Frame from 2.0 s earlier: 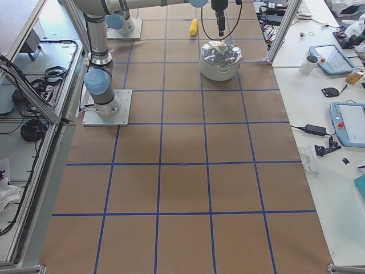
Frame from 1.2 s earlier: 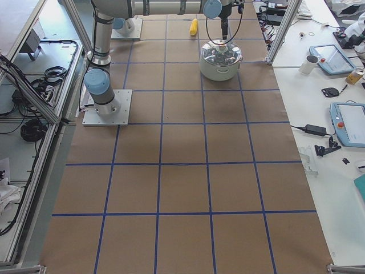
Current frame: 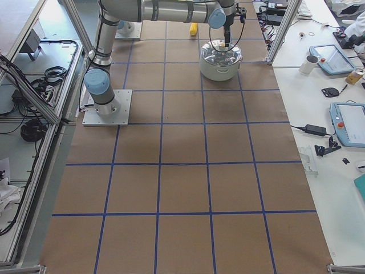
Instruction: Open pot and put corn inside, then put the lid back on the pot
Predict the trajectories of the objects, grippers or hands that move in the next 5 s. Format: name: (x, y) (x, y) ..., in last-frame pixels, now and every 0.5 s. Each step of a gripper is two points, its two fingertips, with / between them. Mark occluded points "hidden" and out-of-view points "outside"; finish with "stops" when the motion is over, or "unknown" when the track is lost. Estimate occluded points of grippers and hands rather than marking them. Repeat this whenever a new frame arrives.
glass pot lid: (221, 52) (221, 52) (221, 52) (218, 48) (212, 39) (203, 34) (196, 34) stops
yellow corn cob: (194, 27) (194, 27) (194, 27) (194, 26) (194, 23) hidden hidden (207, 7) (212, 9) (218, 18) (221, 31)
robot's left gripper: (188, 5)/(199, 11) (188, 14)/(200, 17) (189, 20)/(201, 22) (188, 27)/(199, 29) (188, 28)/(199, 30) (189, 30)/(194, 31) (190, 22)/(193, 24) (199, 12)/(203, 13) (210, 9)/(215, 9) (215, 18)/(220, 17) (220, 33)/(225, 33)
robot's right gripper: (226, 42)/(227, 52) (226, 44)/(226, 54) (225, 47)/(225, 52) (227, 41)/(227, 46) (220, 30)/(220, 36) (204, 26)/(204, 32) (200, 26)/(200, 31) stops

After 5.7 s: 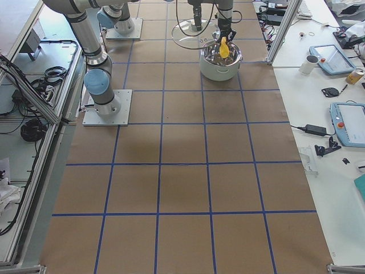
glass pot lid: (196, 34) (194, 36) (194, 37) (194, 37) (194, 37) (202, 38) (214, 40) (223, 42) (222, 45) (221, 48) (221, 50)
yellow corn cob: (224, 48) (224, 52) (223, 54) (222, 57) (221, 59) stops
robot's left gripper: (221, 49)/(226, 48) (219, 54)/(224, 53) (222, 54)/(227, 54) (217, 52)/(230, 50) (214, 41)/(227, 41) (213, 16)/(228, 16) outside outside stops
robot's right gripper: (200, 26)/(200, 32) (198, 28)/(198, 33) (198, 30)/(199, 35) (198, 30)/(199, 35) (198, 29)/(199, 34) (200, 28)/(201, 33) (216, 26)/(217, 31) (228, 38)/(228, 43) (227, 43)/(228, 48) (225, 44)/(225, 49) (225, 46)/(225, 51)

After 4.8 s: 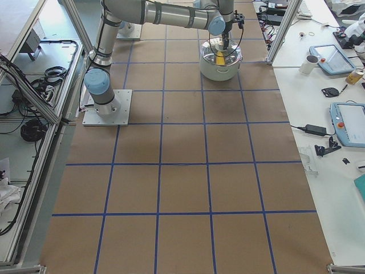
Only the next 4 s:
robot's right gripper: (225, 46)/(225, 51) (224, 47)/(225, 52) (225, 47)/(226, 52) (226, 48)/(227, 53) (226, 44)/(227, 52) (226, 32)/(227, 43) (203, 23)/(201, 35) (195, 24)/(194, 36) (195, 25)/(194, 37)

